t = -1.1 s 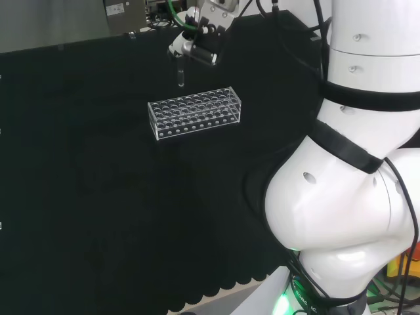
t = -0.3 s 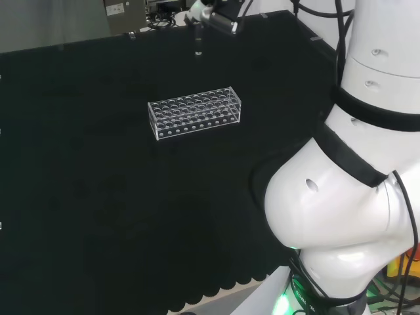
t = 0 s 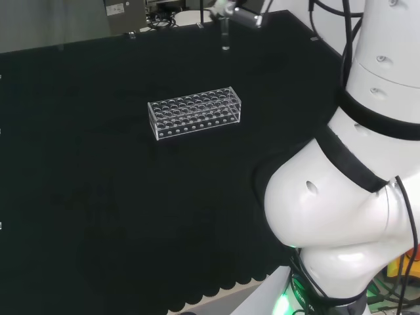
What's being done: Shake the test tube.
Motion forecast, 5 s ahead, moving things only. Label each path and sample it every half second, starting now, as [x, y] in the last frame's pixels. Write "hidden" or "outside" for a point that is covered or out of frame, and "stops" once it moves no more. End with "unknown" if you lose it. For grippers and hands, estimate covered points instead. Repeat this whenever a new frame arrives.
clear test tube: [225, 31] [271, 25] [299, 19] [273, 21] [208, 27] [206, 28] [236, 27] [291, 27] [302, 24] [247, 18] [215, 14]
robot's hand: [216, 13] [261, 8] [305, 1] [256, 3] [193, 9] [176, 12] [230, 6] [307, 7] [291, 7] [231, 4] outside

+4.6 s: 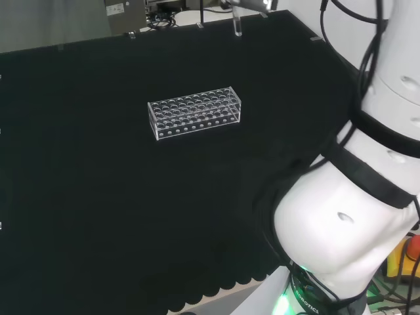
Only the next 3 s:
clear test tube: [236, 17] [209, 14] [193, 20] [220, 32] [260, 29] stops
robot's hand: outside outside [172, 9] [204, 15] [277, 12] [282, 13] [238, 17]

